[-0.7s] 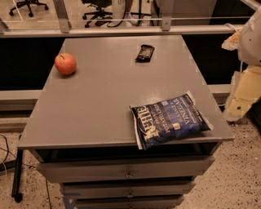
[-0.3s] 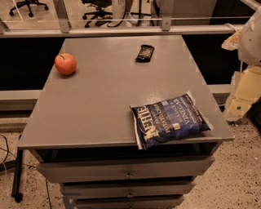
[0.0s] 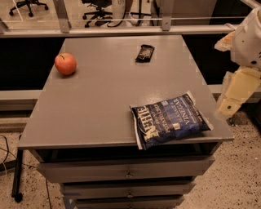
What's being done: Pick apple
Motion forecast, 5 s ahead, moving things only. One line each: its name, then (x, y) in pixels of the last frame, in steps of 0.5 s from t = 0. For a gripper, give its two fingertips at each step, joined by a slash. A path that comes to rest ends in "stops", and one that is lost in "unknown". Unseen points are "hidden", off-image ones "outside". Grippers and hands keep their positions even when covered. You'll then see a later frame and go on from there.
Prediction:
robot gripper with yellow fingers: (219, 117)/(215, 47) (173, 106)/(176, 45) (152, 98)/(159, 40) (135, 86)/(145, 31) (100, 64)/(115, 16) (76, 60)/(92, 18) (62, 67)/(80, 31) (58, 72)/(76, 39) (55, 74)/(72, 44) (56, 73)/(68, 49) (58, 70)/(65, 53)

